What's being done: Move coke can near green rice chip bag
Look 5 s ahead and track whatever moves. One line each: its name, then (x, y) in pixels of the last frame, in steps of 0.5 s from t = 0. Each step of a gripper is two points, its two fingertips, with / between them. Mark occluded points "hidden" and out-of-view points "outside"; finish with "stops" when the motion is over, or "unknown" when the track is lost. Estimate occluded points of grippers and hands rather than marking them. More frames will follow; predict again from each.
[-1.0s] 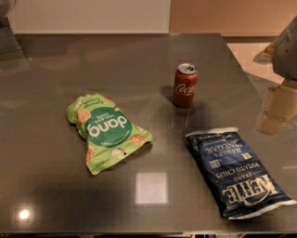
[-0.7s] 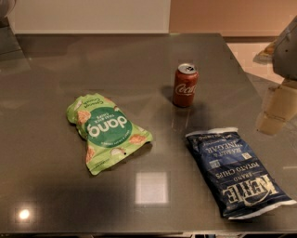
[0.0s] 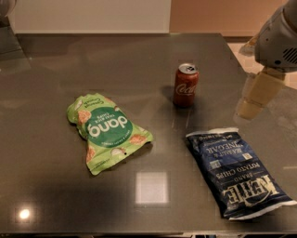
red Coca-Cola can: (186, 86) (186, 86) (186, 86) (186, 86) (186, 86) (185, 86) (182, 87) (170, 90) (158, 95) (153, 98) (150, 99)
robot gripper: (242, 119)/(242, 51) (214, 101)/(222, 44) (200, 93)/(210, 46) (190, 93)/(200, 53) (185, 94)/(192, 61) (181, 93)/(186, 68) (179, 89)/(183, 71) (166, 93)/(170, 72) (155, 98)/(158, 76) (149, 101)/(153, 78) (148, 104)/(149, 78)

